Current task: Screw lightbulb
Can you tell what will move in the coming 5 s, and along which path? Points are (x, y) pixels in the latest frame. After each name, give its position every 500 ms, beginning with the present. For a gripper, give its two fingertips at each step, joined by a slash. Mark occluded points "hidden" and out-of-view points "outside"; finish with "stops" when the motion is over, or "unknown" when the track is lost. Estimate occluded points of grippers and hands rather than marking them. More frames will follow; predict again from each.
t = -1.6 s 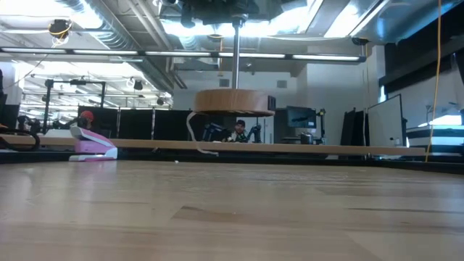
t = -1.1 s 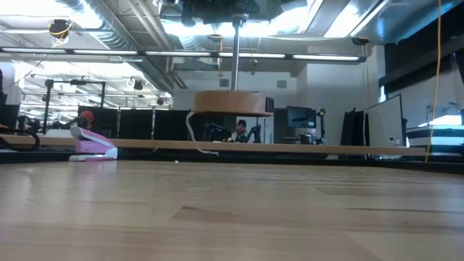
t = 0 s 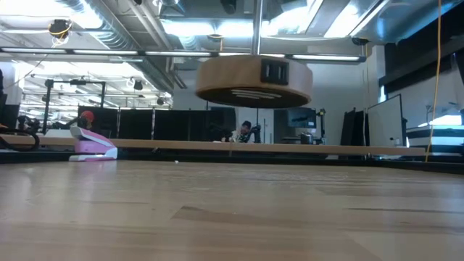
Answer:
table lamp with round wooden base: (256, 23) (259, 31) (262, 35) (262, 34) (254, 49) (238, 80) (222, 111) stops
white light bulb: hidden hidden hidden hidden hidden hidden (288, 42) (289, 80) (290, 128) (291, 146) (290, 151)
robot's left gripper: outside outside outside outside (274, 4)/outside (253, 53)/(260, 48) (241, 79)/(249, 75) (209, 90)/(218, 84) (188, 93)/(197, 85) stops
robot's right gripper: outside outside outside outside outside outside (281, 60)/(279, 65) (288, 86)/(287, 90) (296, 150)/(295, 150) (294, 168)/(294, 167) (294, 169)/(294, 166)

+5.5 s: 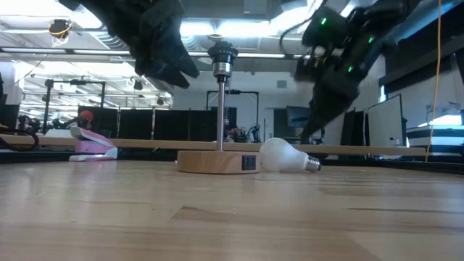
robot's left gripper: (189, 88)/(198, 79) (196, 32)/(199, 22) (161, 60)/(161, 58) (157, 67)/(157, 64) (144, 70)/(142, 67) (128, 68)/(126, 65) (126, 63)/(124, 60) stops
robot's right gripper: (304, 142)/(303, 142) (313, 58)/(312, 62) (346, 36)/(345, 38) (353, 42)/(352, 44) (357, 48)/(355, 50) (366, 61)/(364, 63) (358, 76)/(357, 78) (358, 81)/(356, 83) stops

